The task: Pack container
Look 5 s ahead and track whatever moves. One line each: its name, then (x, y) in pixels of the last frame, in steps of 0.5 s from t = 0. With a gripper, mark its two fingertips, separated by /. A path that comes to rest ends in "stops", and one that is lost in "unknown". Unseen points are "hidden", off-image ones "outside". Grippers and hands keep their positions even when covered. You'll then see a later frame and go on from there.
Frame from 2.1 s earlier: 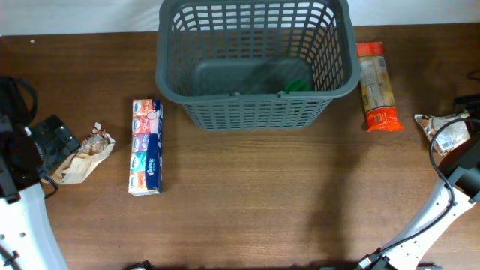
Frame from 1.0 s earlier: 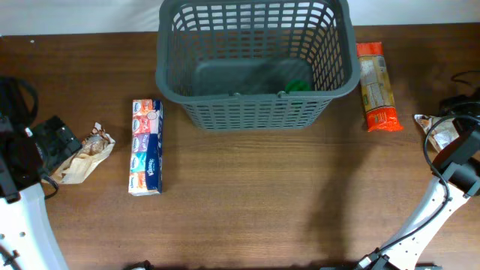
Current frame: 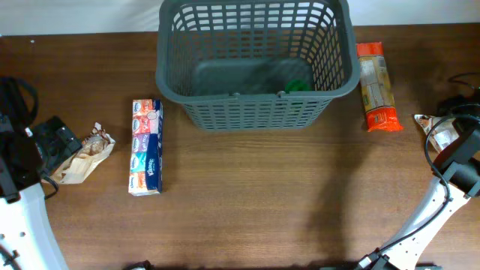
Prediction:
tan snack pouch with white label: (445, 132) (445, 131) (444, 129) (447, 125) (462, 80) (385, 19) (299, 21) (281, 43) (279, 61) (277, 75) (277, 75)
robot's right gripper: (439, 118)/(456, 146) (436, 116)/(454, 144) (439, 126)/(446, 137) (440, 135)/(440, 135) (472, 83)/(472, 83) outside (285, 11)/(285, 11) (278, 52)/(279, 52) (277, 69)/(282, 67) (266, 38)/(302, 28) outside

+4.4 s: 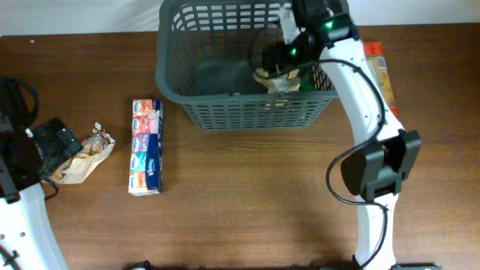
robot's left gripper: (14, 178)/(63, 144) (14, 178)/(63, 145) (11, 171)/(60, 138) (10, 168)/(58, 134) (9, 167)/(57, 133) (10, 162)/(58, 129) (13, 165)/(61, 132) stops
robot's right gripper: (265, 61)/(298, 52) outside (433, 32)/outside (382, 91)/(416, 96) (382, 86)/(416, 88) (372, 84)/(406, 84) (368, 91)/(400, 90) (365, 99)/(396, 97) (363, 105)/(394, 103) (361, 110)/(391, 108) (361, 109)/(391, 107)

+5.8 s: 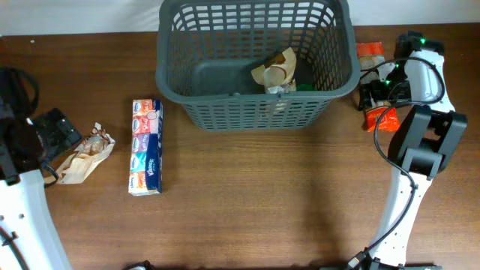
orange-ended pasta packet: (377, 87) (377, 87) (377, 87) (378, 84) (390, 56) (405, 21) (364, 3) (276, 13) (260, 24) (252, 46) (251, 69)
robot's right gripper: (361, 108)/(391, 107) (362, 108)/(392, 107) (364, 109)/(392, 107) (378, 108)/(382, 107) (380, 103)/(384, 103) (399, 40)/(402, 41) outside (282, 17)/(285, 15) (283, 40)/(285, 37) (282, 68)/(283, 66) (276, 80)/(287, 50)

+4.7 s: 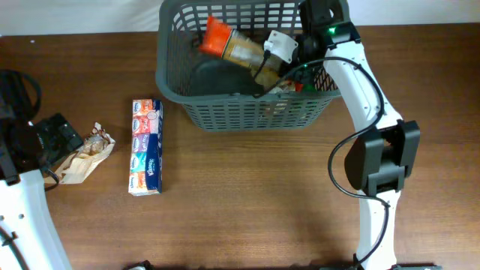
orange-ended pasta packet: (251, 58) (251, 76) stops
robot's left gripper: (17, 173)/(65, 141) (17, 173)/(65, 141) (17, 173)/(65, 141) (18, 176)/(66, 144) (39, 151)/(87, 127) (87, 117)/(125, 107) (124, 112)/(161, 110) (126, 127)/(162, 124) (128, 126)/(162, 123) (136, 147)/(169, 145) (141, 146)/(166, 144)
robot's right gripper: (280, 73)/(284, 64) (273, 64)/(289, 34) outside outside outside outside stops

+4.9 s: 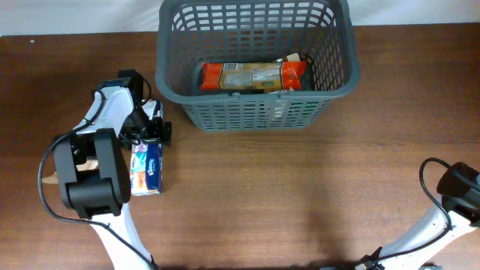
Kleenex tissue multipack: (146, 147) (147, 146) (121, 82) (149, 35) (199, 21) (237, 34) (247, 46) (249, 71) stops
robot's left gripper: (137, 147)/(169, 145) (151, 144)/(155, 143) (126, 82)/(132, 82) outside outside (251, 20)/(254, 25) (249, 32)/(258, 45) (240, 35)/(251, 50) outside/(216, 32) outside/(131, 8) (30, 63)/(62, 19)

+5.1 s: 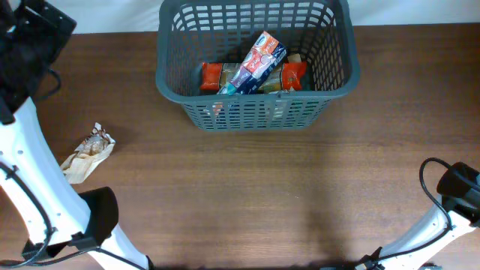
tan snack pouch with brown print: (83, 159) (83, 159) (83, 159) (83, 159) (83, 159) (83, 159) (84, 159) (84, 157) (84, 152) (114, 116) (165, 65)
robot's left gripper: (32, 67)/(58, 20) (61, 133)/(54, 91) (77, 170)/(65, 140) (75, 177)/(59, 149) (88, 177)/(71, 150) (91, 180)/(75, 154) (86, 173)/(74, 145) (89, 177)/(80, 149) (85, 169)/(82, 149) (76, 116)/(76, 116) outside

